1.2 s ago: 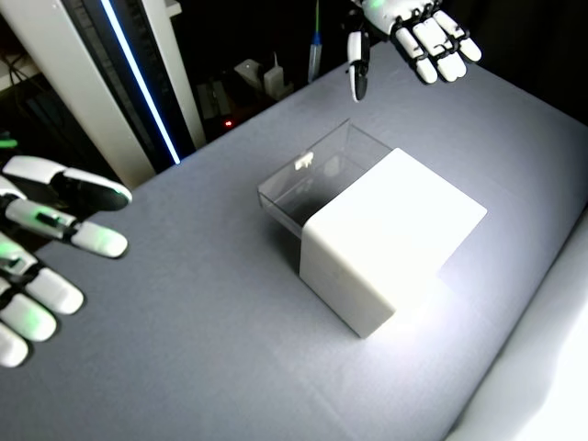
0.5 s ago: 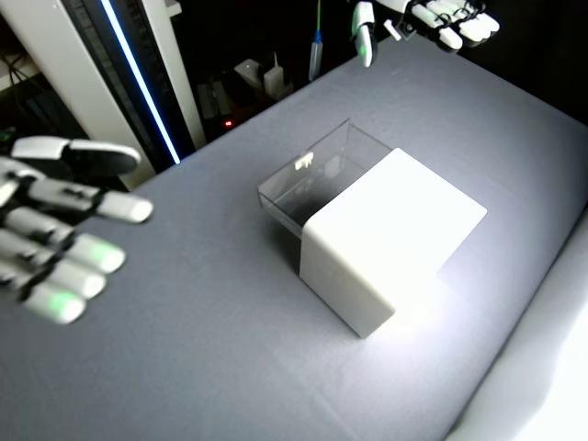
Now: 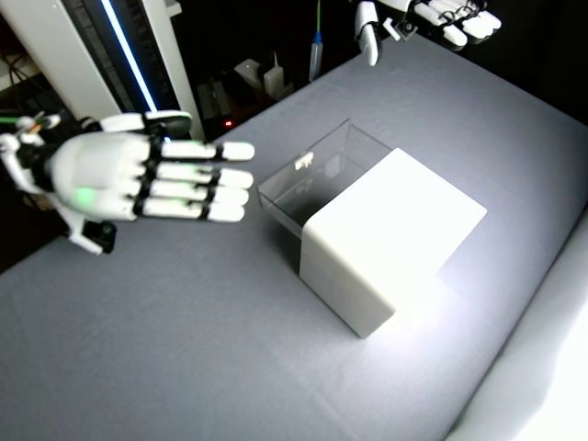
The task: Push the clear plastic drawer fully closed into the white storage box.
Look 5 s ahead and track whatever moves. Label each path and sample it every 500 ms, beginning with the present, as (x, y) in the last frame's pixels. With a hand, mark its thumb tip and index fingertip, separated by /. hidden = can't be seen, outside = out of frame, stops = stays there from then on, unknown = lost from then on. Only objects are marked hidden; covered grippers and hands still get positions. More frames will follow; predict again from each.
clear plastic drawer: (342, 198) (344, 196) (344, 196) (344, 198) (344, 200) (358, 210) (376, 224) (389, 234) stops
left robot hand: (191, 120)/(254, 152) (187, 79)/(266, 96) (186, 75)/(264, 87) (201, 97)/(274, 113) (216, 119)/(285, 139) (226, 136)/(292, 164) (234, 151)/(299, 187) (240, 157)/(305, 194) (232, 154)/(290, 191) (173, 146)/(212, 189) (138, 141)/(165, 187)

